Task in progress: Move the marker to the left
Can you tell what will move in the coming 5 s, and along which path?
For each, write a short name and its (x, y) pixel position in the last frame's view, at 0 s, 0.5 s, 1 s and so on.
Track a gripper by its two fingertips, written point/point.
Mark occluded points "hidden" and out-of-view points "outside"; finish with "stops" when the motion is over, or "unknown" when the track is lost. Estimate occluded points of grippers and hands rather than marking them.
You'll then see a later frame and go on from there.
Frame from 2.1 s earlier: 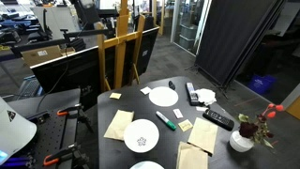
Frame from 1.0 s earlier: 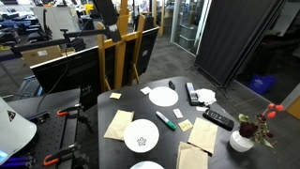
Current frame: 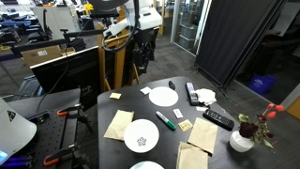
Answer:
gripper: (145, 72)/(152, 60) (148, 85)/(159, 75) (150, 95)/(162, 86) (153, 105)/(165, 96) (157, 112)/(169, 103) (158, 115)/(170, 106) (158, 116)/(170, 107) (160, 120)/(172, 111) (162, 122)/(173, 113) (164, 124)/(171, 119) (166, 123)/(169, 121)

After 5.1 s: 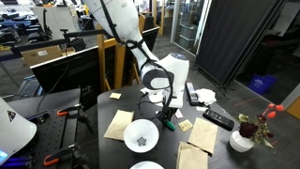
marker with green cap: (165, 121) (161, 111) (149, 100) (139, 95) (133, 93) (132, 95) (132, 98) (136, 99) stops
gripper: (166, 123)/(169, 121) (162, 114)/(165, 112) (151, 101)/(153, 99) (138, 97)/(141, 95) (133, 95)/(136, 94) (131, 97)/(134, 96) (132, 100)/(135, 98) (137, 100)/(140, 99) (137, 101)/(145, 97) (139, 96)/(150, 90) (139, 88)/(149, 82)

